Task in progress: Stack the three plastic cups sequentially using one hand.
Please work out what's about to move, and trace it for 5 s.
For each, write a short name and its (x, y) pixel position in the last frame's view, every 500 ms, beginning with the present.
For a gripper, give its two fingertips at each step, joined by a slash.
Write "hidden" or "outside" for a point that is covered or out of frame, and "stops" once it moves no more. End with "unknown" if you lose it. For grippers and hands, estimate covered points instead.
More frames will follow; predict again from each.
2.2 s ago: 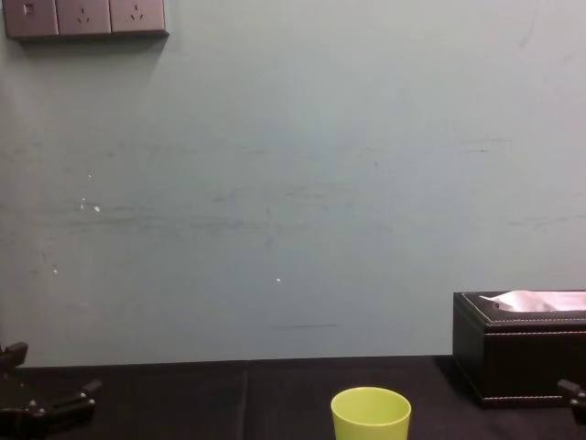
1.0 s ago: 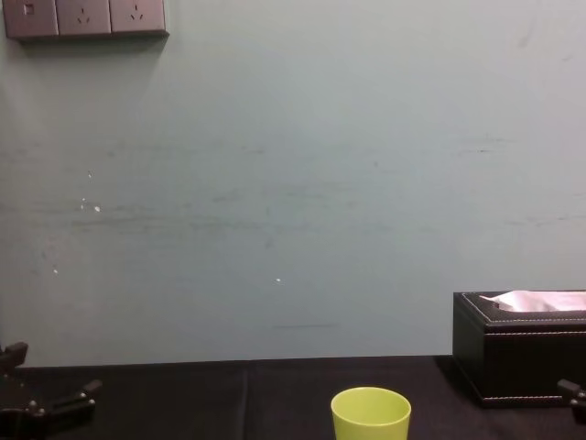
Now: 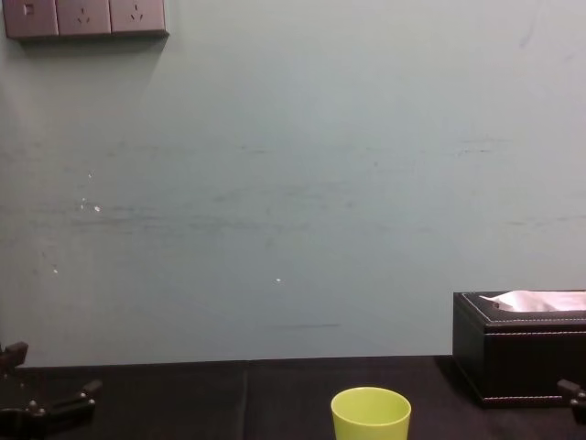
right gripper: (560, 387)/(584, 368) (560, 387)/(584, 368) (560, 387)/(584, 368) (567, 382)/(584, 363) (576, 375)/(584, 357) outside outside outside outside outside outside

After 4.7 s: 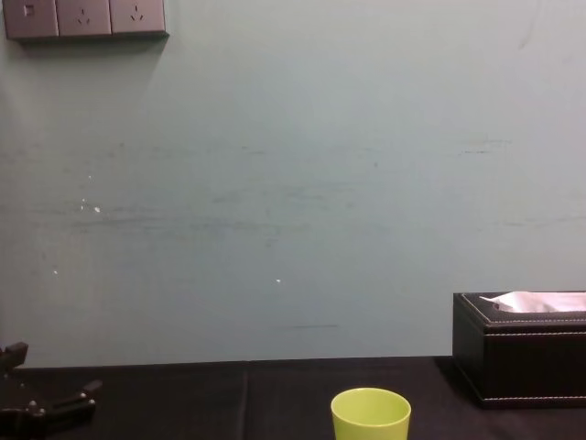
purple plastic cup: hidden hidden hidden hidden hidden hidden hidden (502, 418) (449, 346) (395, 325) (372, 337)
right gripper: outside outside outside outside outside outside outside (455, 423)/(503, 399) (402, 340)/(448, 322) (351, 317)/(396, 301) (330, 329)/(375, 312)

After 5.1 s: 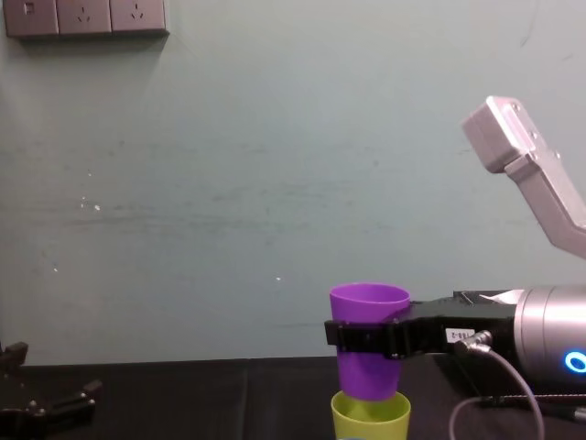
purple plastic cup: (369, 340) (366, 355) (365, 366) (370, 415) (371, 426) stops
right gripper: (327, 333)/(372, 315) (324, 347)/(369, 328) (323, 360)/(368, 340) (320, 364)/(375, 341) (322, 354)/(382, 329) (356, 332)/(419, 309) (432, 380)/(495, 349) (461, 438)/(520, 412) (452, 438)/(511, 438) outside outside

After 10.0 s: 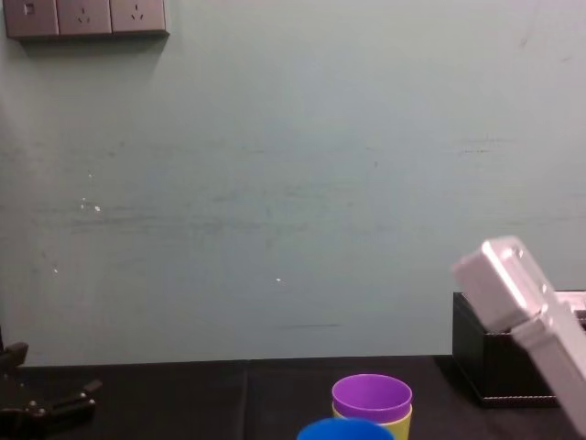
blue plastic cup: (345, 438) (344, 367) (361, 298) (376, 301) (375, 324) (373, 344) (370, 357) (369, 374) (371, 414) stops
right gripper: outside (290, 354)/(346, 332) (312, 296)/(362, 281) (329, 298)/(376, 284) (331, 321)/(376, 305) (329, 342)/(374, 324) (327, 356)/(371, 338) (324, 365)/(372, 345) (322, 356)/(385, 333) (359, 325)/(422, 308) (461, 354)/(530, 336)

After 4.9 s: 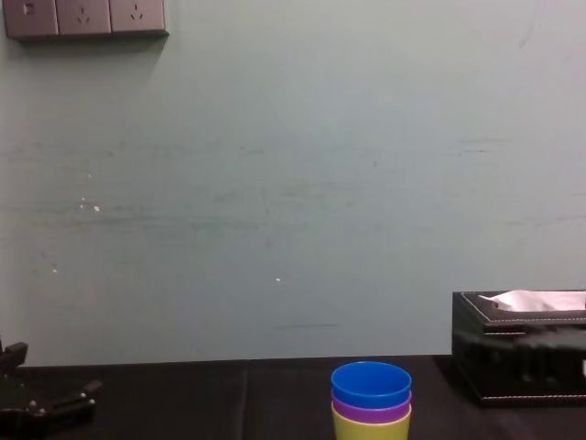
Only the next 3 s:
right gripper: (460, 347)/(528, 330) (466, 380)/(536, 362) (473, 412)/(544, 394) (475, 419)/(547, 401) stops

